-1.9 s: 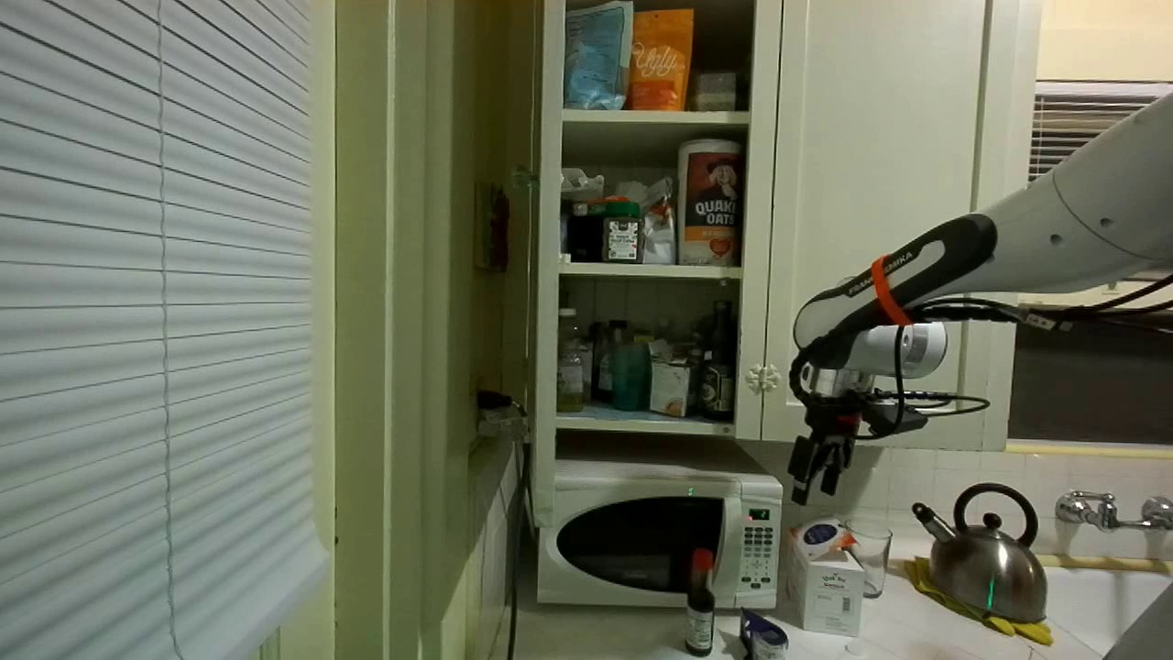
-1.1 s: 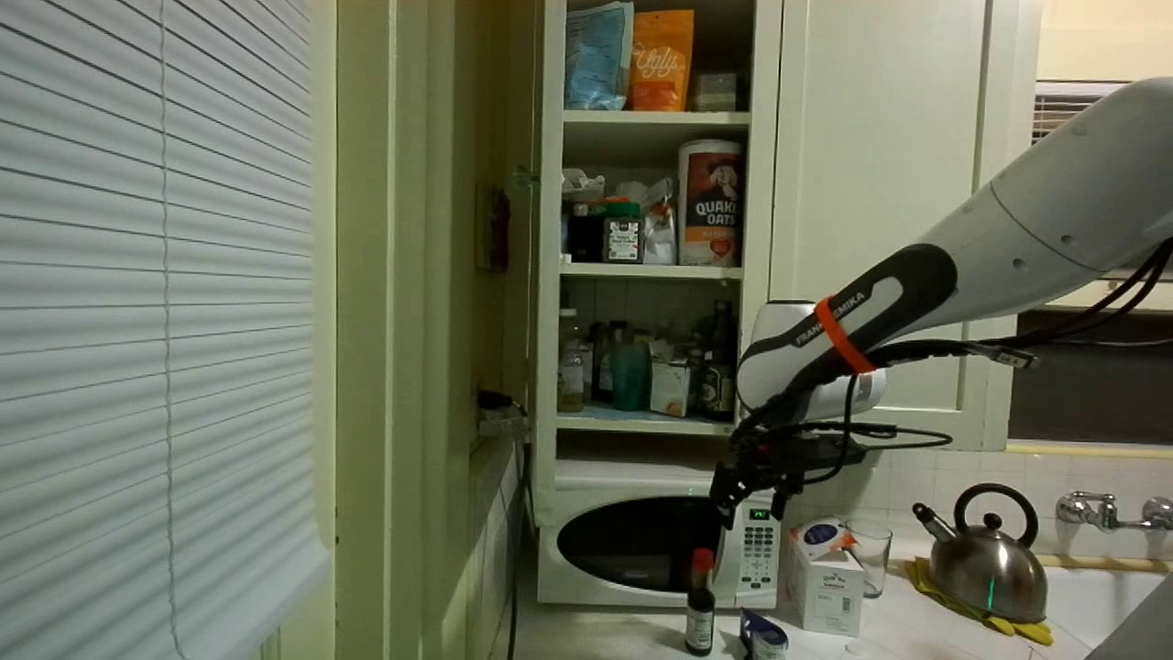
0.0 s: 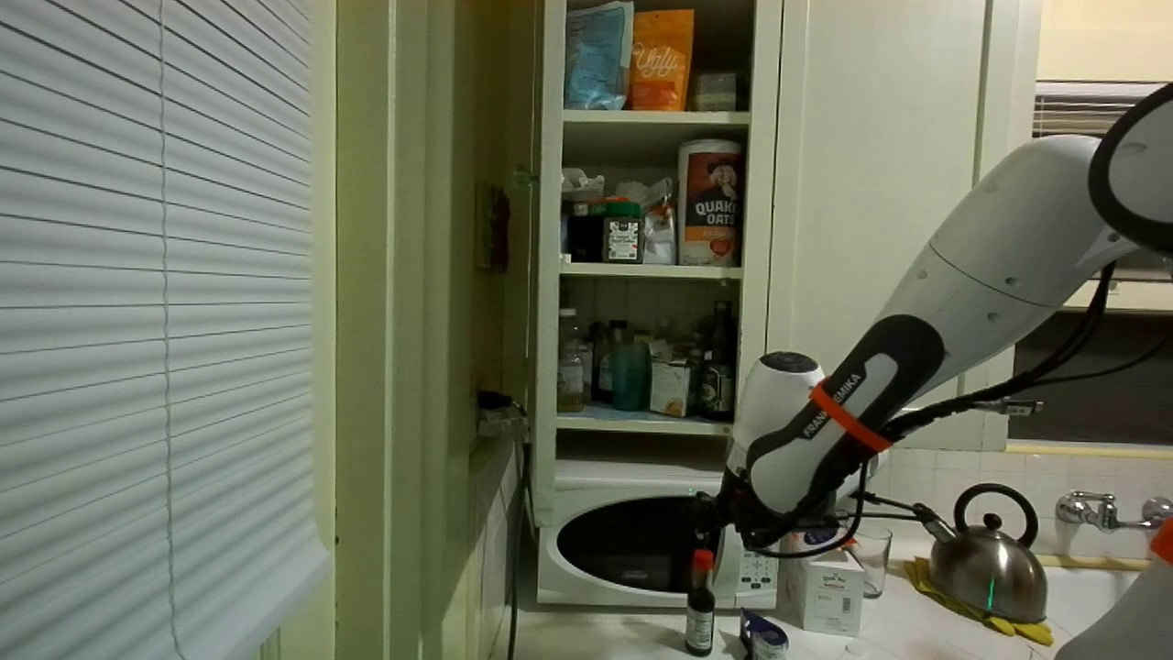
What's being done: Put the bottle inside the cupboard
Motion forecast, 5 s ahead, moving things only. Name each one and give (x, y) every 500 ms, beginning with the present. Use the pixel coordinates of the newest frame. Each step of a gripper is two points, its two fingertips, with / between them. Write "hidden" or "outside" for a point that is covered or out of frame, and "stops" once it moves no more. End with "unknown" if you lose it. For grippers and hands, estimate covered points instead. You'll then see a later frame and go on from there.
gripper: (754, 545)/(703, 547) (750, 550)/(698, 546) (743, 554)/(691, 551) (737, 565)/(686, 566) (735, 573)/(685, 577) (732, 570)/(683, 574) (731, 567)/(682, 570) (729, 564)/(680, 567) (727, 562)/(678, 562) (729, 568)/(680, 568) (733, 575)/(687, 575)

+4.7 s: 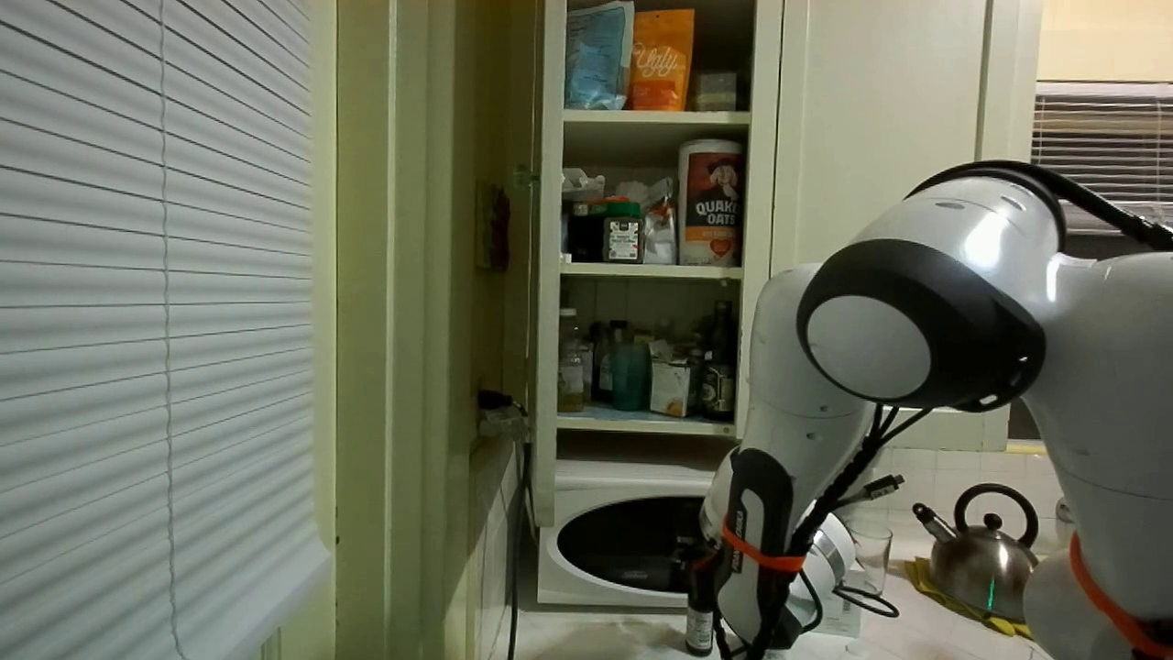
small dark bottle with red cap: (700, 603) (700, 603) (700, 603) (700, 603) (701, 603) (702, 600) (698, 553) (654, 481) (605, 429) (630, 367) (626, 369)
gripper: (732, 570)/(684, 570) (733, 577)/(687, 577) (728, 580)/(687, 580) (723, 581)/(684, 581) (715, 577)/(688, 577) (714, 577)/(695, 577) (712, 527)/(693, 527) (667, 461)/(649, 459) (617, 398)/(600, 393) (647, 337)/(631, 334) (630, 344)/(615, 342)

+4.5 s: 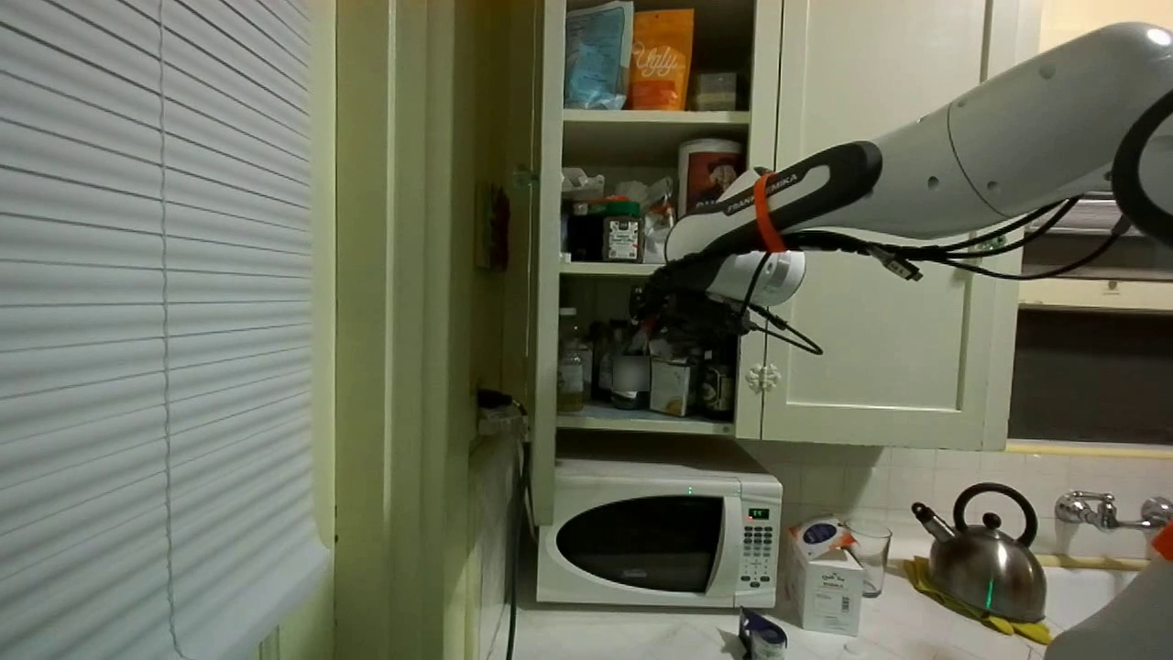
small dark bottle with red cap: (630, 367) (627, 369) (623, 371) (618, 370) (610, 369) stops
gripper: (647, 338)/(631, 334) (630, 344)/(615, 342) (635, 352)/(621, 350) (635, 355)/(621, 353) (624, 352)/(610, 352) (608, 351)/(594, 351) (604, 350)/(590, 351) (614, 349)/(587, 351) (620, 347)/(582, 350) (636, 341)/(597, 346) (706, 390)/(661, 396)

